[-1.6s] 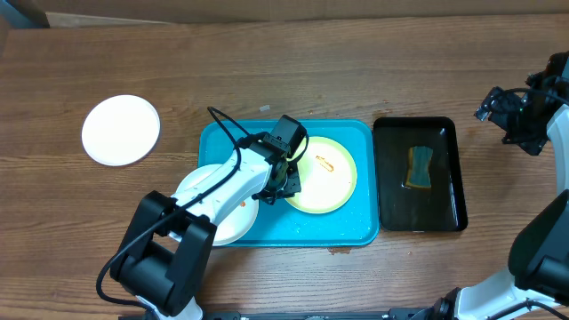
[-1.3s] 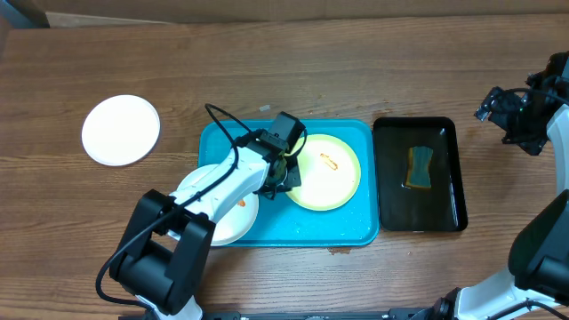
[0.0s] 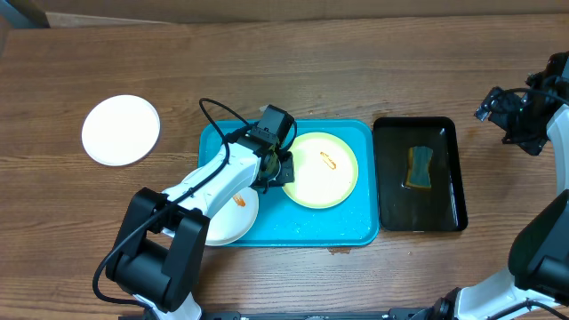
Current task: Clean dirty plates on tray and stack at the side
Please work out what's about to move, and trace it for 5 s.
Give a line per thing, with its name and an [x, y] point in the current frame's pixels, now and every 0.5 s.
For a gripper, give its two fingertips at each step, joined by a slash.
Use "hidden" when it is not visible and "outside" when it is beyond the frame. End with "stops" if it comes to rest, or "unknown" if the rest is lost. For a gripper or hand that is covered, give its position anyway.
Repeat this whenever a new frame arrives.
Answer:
robot's right gripper: [477, 114]/[513, 139] [440, 132]/[469, 154] [409, 160]/[441, 169] [412, 183]/[419, 184] [402, 172]/[424, 176] [407, 167]/[423, 170] [404, 155]/[435, 161] [412, 154]/[420, 155] [399, 159]/[433, 165] [405, 159]/[427, 164] [402, 159]/[424, 164]

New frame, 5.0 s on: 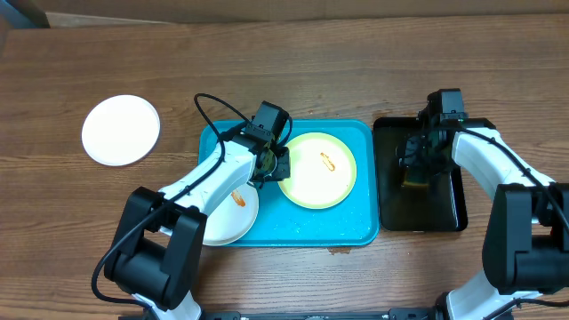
green and yellow sponge: [417, 168] [417, 168] [417, 168] [417, 167] [416, 165] [417, 161] [420, 157] [378, 150] [340, 158] [338, 165] [336, 172]
robot's right gripper: [402, 159]/[424, 164] [403, 162]/[423, 167] [403, 161]/[423, 166] [403, 161]/[423, 165] [412, 162]/[412, 162] [415, 162]/[415, 162] [418, 154]/[418, 154] [374, 144]/[374, 144] [330, 151]/[330, 151] [336, 156]/[336, 156] [334, 169]/[334, 169]

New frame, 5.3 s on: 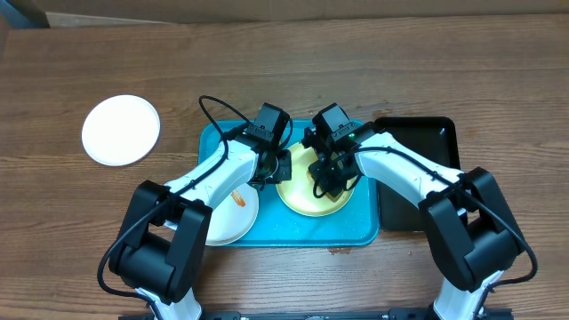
yellow plate: [315, 178] [317, 177] [317, 177] [315, 171] [314, 164] [312, 158] [346, 104] [391, 132] [421, 123] [399, 137] [293, 100]
green and yellow sponge: [327, 180] [315, 164] [409, 150] [414, 154] [420, 159] [425, 163] [425, 163] [425, 163] hidden hidden [425, 163]
robot's left gripper: [277, 174]/[277, 174] [277, 174]/[277, 174] [277, 174]/[278, 174] [274, 174]/[281, 174] [273, 174]/[282, 174] [273, 151]/[273, 151] [304, 97]/[304, 97] [367, 120]/[368, 120] [406, 112]/[406, 112] [381, 120]/[381, 120] [281, 99]/[282, 99]
robot's right gripper: [323, 183]/[323, 183] [310, 163]/[310, 163] [411, 147]/[411, 147] [417, 155]/[431, 158] [451, 103]/[479, 116] [476, 106]/[514, 129] stops

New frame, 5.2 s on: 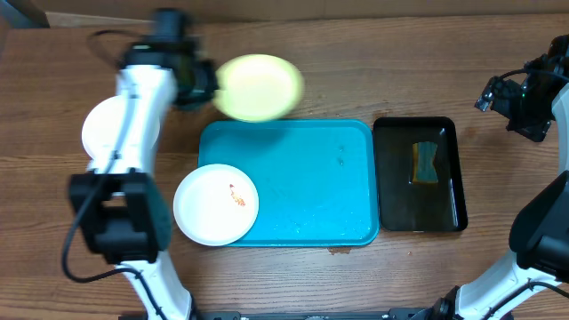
yellow plate: [258, 88] [116, 116] [116, 127] [120, 130] stops
white plate with orange smear: [216, 204] [216, 204] [216, 204] [216, 204] [216, 204] [216, 204] [216, 204] [217, 204] [252, 181] [301, 174] [301, 174]
robot's left gripper: [209, 94]/[209, 94] [80, 143]/[80, 143] [78, 162]/[85, 150] [133, 176]/[145, 157] [189, 180]/[201, 174] [155, 195]/[173, 189] [165, 216]/[177, 212] [173, 215]/[180, 212] [217, 196]/[217, 196] [260, 182]/[270, 180] [259, 182]/[264, 181]

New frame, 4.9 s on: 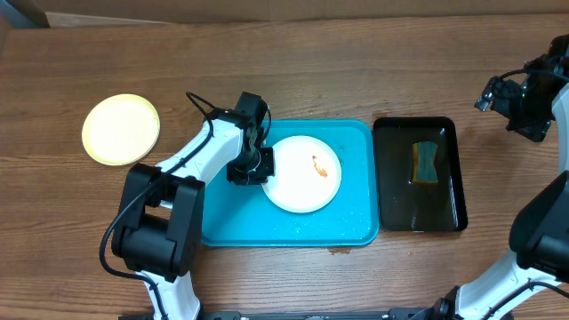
robot's left gripper: [260, 182]/[264, 181] [257, 171]/[268, 169] [256, 177]/[264, 176] stops
robot's right gripper: [476, 106]/[514, 129] [476, 93]/[513, 116] [460, 110]/[485, 128] [421, 145]/[453, 156] [413, 160]/[444, 170] [411, 167]/[434, 174] [417, 169]/[424, 171] [405, 149]/[432, 158] [407, 140]/[430, 148] [397, 149]/[432, 161] [402, 170]/[429, 181]

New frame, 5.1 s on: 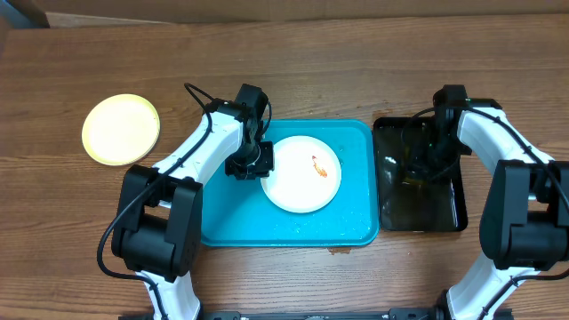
green and yellow sponge: [417, 164] [417, 166] [418, 166] [416, 167] [415, 167] [414, 168] [415, 167] [419, 164] [419, 158] [418, 155] [380, 145]
robot's right gripper: [407, 176]/[423, 182] [399, 159]/[430, 171] [406, 160]/[424, 166] [409, 160]/[422, 165] [411, 163]/[419, 166] [414, 166]/[414, 166] [415, 163]/[415, 163] [422, 165]/[423, 165] [425, 150]/[425, 150] [426, 152]/[426, 152] [358, 143]/[358, 143]

